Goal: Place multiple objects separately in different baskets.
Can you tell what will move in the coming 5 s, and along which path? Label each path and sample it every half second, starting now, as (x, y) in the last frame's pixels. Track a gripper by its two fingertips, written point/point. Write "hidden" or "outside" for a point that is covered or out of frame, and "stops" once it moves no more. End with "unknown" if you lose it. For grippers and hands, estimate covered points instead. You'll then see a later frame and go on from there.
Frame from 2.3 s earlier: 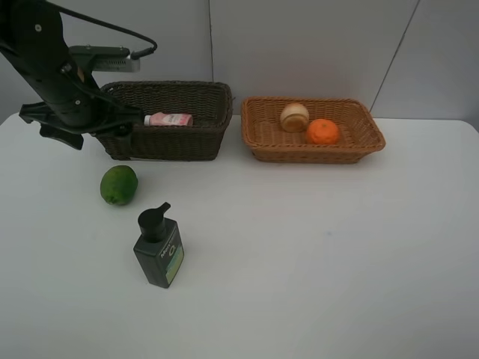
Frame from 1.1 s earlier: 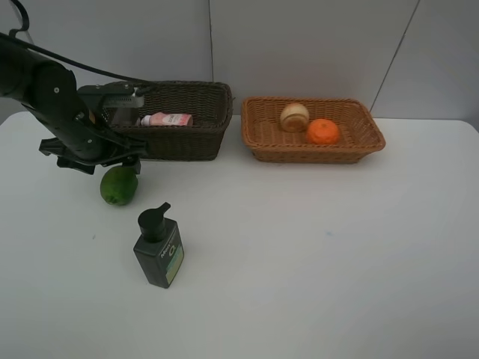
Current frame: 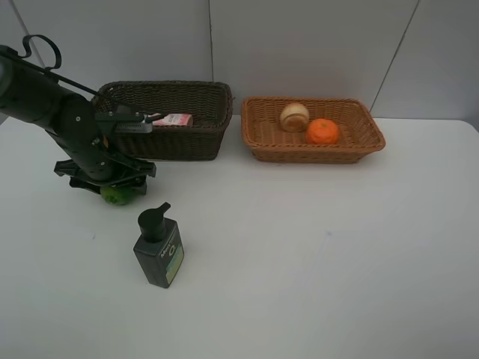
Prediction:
green lime: (119, 185) (119, 185) (129, 173) (217, 131) (262, 114) (269, 121) stops
black robot gripper: (98, 193)/(143, 194) (101, 191)/(140, 193) (111, 177)/(152, 181) (200, 133)/(237, 139) (247, 115)/(281, 122) (255, 124)/(285, 131) (254, 123)/(289, 131) (234, 132)/(274, 144) (192, 158)/(238, 175) (151, 182)/(203, 205) (140, 195)/(197, 214)

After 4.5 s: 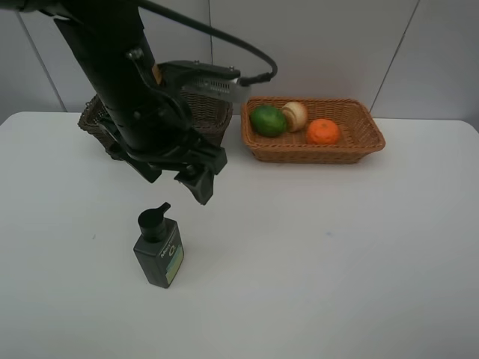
dark pump bottle: (159, 247) (159, 247) (159, 247) (159, 247) (164, 251) (164, 250) (165, 227) (124, 126) (141, 55) (175, 90) (185, 108)
black robot gripper: (152, 182)/(204, 204) (139, 194)/(197, 213) (140, 216)/(197, 233) (132, 237)/(188, 252) (144, 246)/(179, 255) (144, 245)/(179, 254) (143, 222)/(180, 232) (101, 122)/(139, 127) (125, 58)/(155, 59) (162, 91)/(187, 94) (172, 108)/(196, 112)

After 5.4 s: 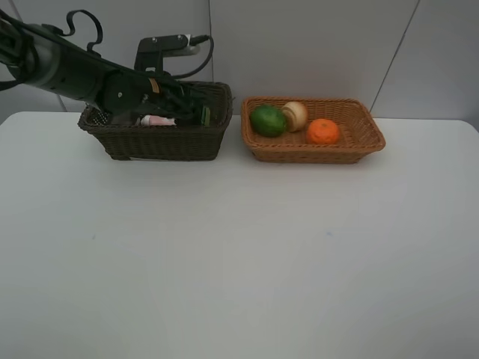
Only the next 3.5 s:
black robot gripper: (176, 114)/(202, 117) (140, 93)/(173, 95) (53, 91)/(106, 88) outside outside outside outside outside

